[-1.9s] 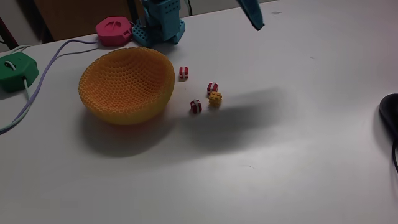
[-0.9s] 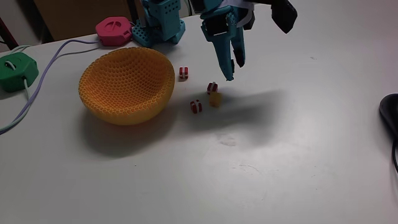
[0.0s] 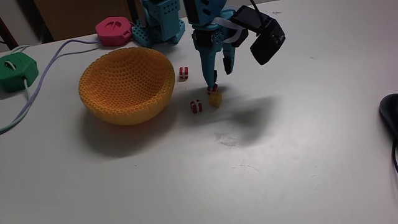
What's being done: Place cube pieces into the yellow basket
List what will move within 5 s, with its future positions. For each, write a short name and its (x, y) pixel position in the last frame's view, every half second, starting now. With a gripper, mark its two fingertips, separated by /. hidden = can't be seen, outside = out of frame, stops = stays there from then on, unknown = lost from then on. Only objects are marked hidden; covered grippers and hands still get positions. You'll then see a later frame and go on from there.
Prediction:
red cube with white stripe: (213, 88) (210, 88) (208, 86) (211, 79) (217, 63) (191, 68) (144, 86) (135, 92) (135, 94) stops
teal gripper: (211, 87)/(228, 74) (210, 92)/(224, 81) (209, 96)/(220, 85) (206, 91)/(217, 80) (213, 72)/(223, 65) (193, 58)/(214, 51) (157, 47)/(196, 38) (159, 56)/(195, 47) (170, 70)/(198, 61) (172, 76)/(196, 69) (180, 78)/(194, 73)

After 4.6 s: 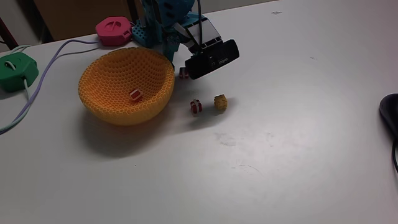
red cube with white stripe: (136, 95) (136, 95) (133, 95) (130, 94) (128, 94) (126, 97) stops
red cube with white stripe: (183, 73) hidden hidden hidden (129, 86) (132, 91) stops
teal gripper: (172, 76)/(195, 69) (181, 79)/(193, 74) (157, 76)/(176, 72) (124, 71)/(154, 69) (135, 76)/(168, 71) (213, 95)/(234, 82) (207, 105)/(227, 93) (210, 106)/(229, 94) (213, 107)/(229, 96) (216, 105)/(226, 96) (216, 101)/(225, 92)

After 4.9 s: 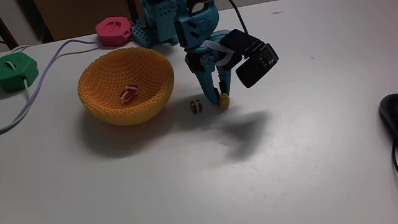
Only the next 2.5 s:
red cube with white stripe: (126, 97) (126, 97) (126, 97) (113, 91) (121, 91) (121, 91)
yellow cube: (224, 101) (218, 80) (153, 65) (126, 96) stops
teal gripper: (217, 105)/(226, 96) (210, 85)/(221, 76) (145, 68)/(160, 65) (116, 68)/(152, 64) (192, 83)/(219, 72) (194, 109)/(216, 95)

